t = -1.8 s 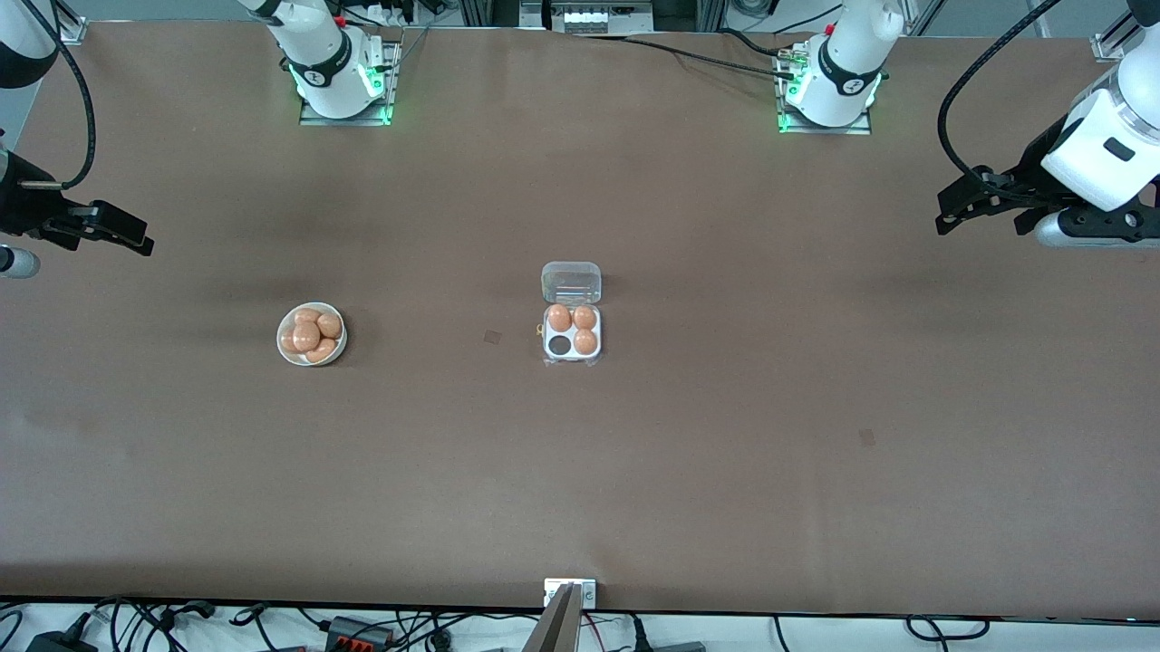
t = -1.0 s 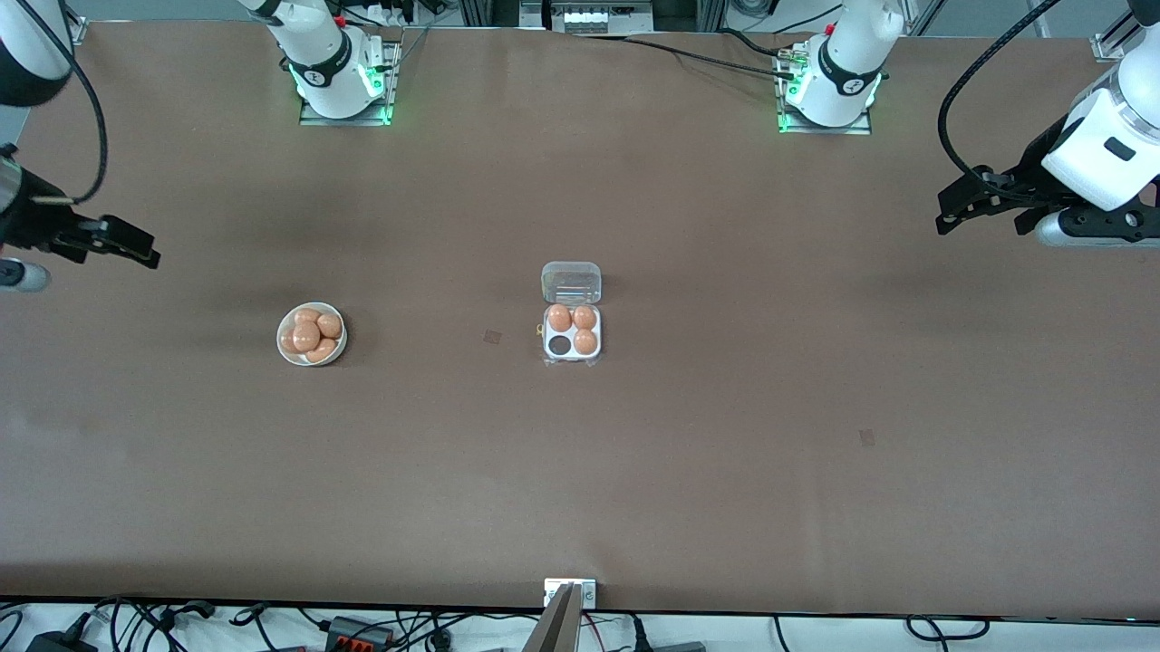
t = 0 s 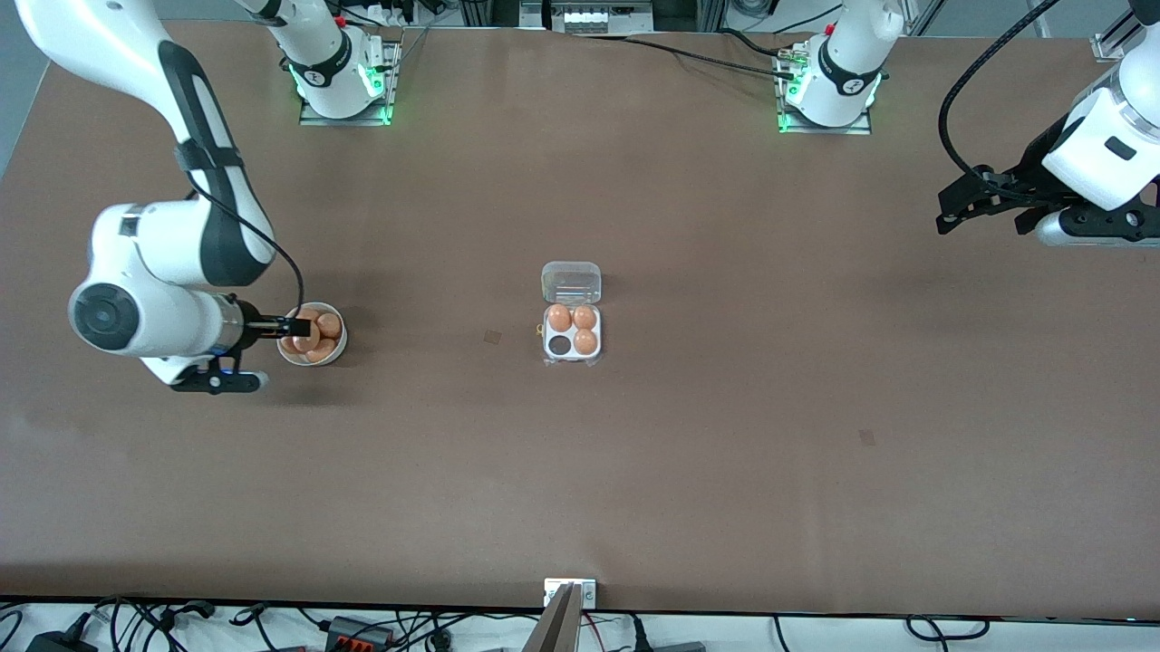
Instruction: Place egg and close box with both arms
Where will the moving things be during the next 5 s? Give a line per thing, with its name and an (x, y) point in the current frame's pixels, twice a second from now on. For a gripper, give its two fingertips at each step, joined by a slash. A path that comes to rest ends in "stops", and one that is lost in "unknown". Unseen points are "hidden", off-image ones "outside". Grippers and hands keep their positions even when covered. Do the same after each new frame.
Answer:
brown egg: (306, 335) (306, 335) (306, 335) (306, 335) (341, 348) (393, 359) (480, 351) hidden hidden hidden (560, 344)
robot's right gripper: (251, 327)/(303, 328) (272, 330)/(321, 331) (284, 332)/(322, 332) (294, 332)/(318, 332) (294, 345)/(319, 345) (377, 358)/(402, 352) (480, 355)/(505, 346) (536, 348)/(560, 340) (543, 348)/(566, 340) (544, 346)/(567, 338) (533, 348)/(575, 337)

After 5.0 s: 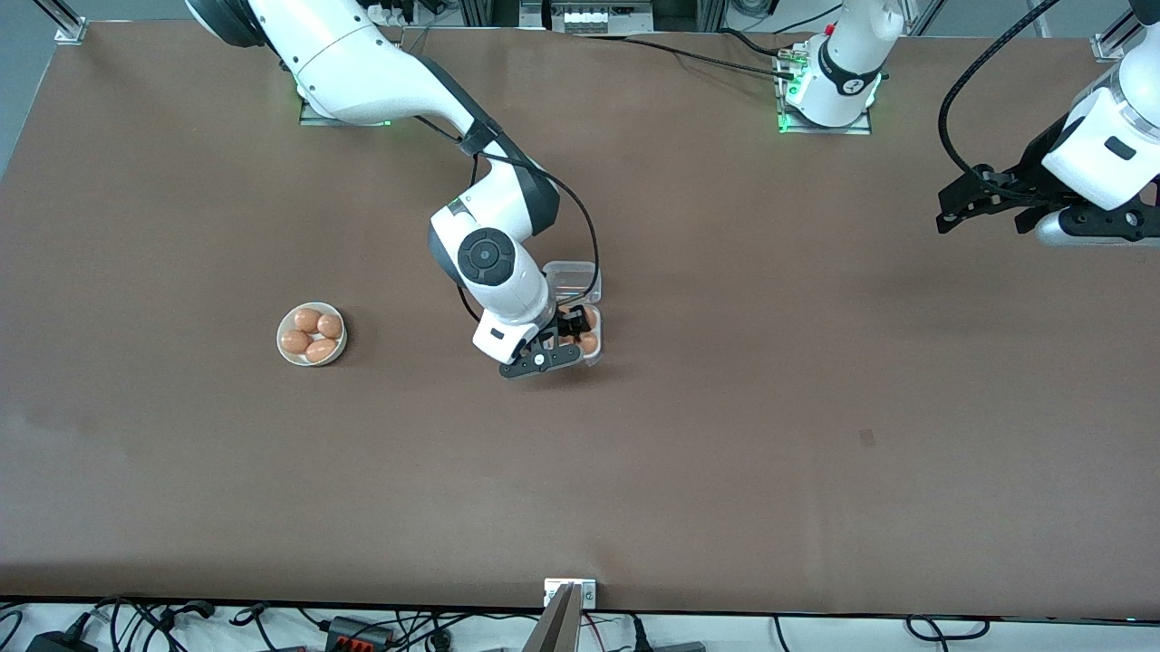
robot's left gripper: (942, 226)/(1016, 227) (942, 226)/(1016, 227) (940, 222)/(1015, 223) (920, 208)/(992, 210) (921, 212)/(964, 216) (910, 192)/(911, 192) (819, 196)/(820, 197) (709, 197)/(710, 197) (649, 191)/(650, 192) (612, 209)/(613, 209) (585, 248)/(586, 248)
robot's right gripper: (534, 348)/(574, 337) (508, 351)/(558, 341) (431, 359)/(485, 357) (339, 361)/(396, 369) (280, 356)/(339, 370) (187, 357)/(246, 375) (80, 321)/(144, 333) (49, 295)/(119, 302) (71, 281)/(138, 287) (79, 265)/(145, 271) (83, 264)/(149, 268)

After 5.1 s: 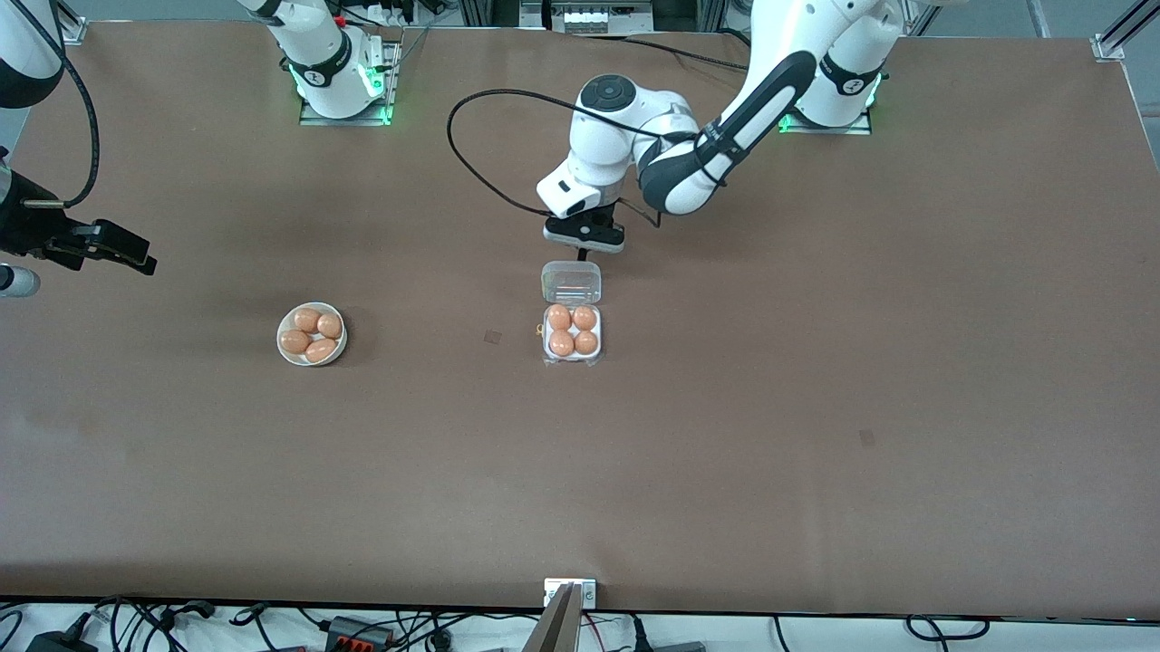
robot's left gripper: (581, 258)/(581, 258) (572, 304)/(573, 304) (573, 306)/(574, 306) (583, 318)/(584, 318) (596, 315)/(597, 315) (616, 303)/(617, 304) (678, 310)/(681, 312) (741, 278)/(765, 290) (822, 267)/(887, 287) (926, 238)/(992, 245) (963, 232)/(1034, 236)

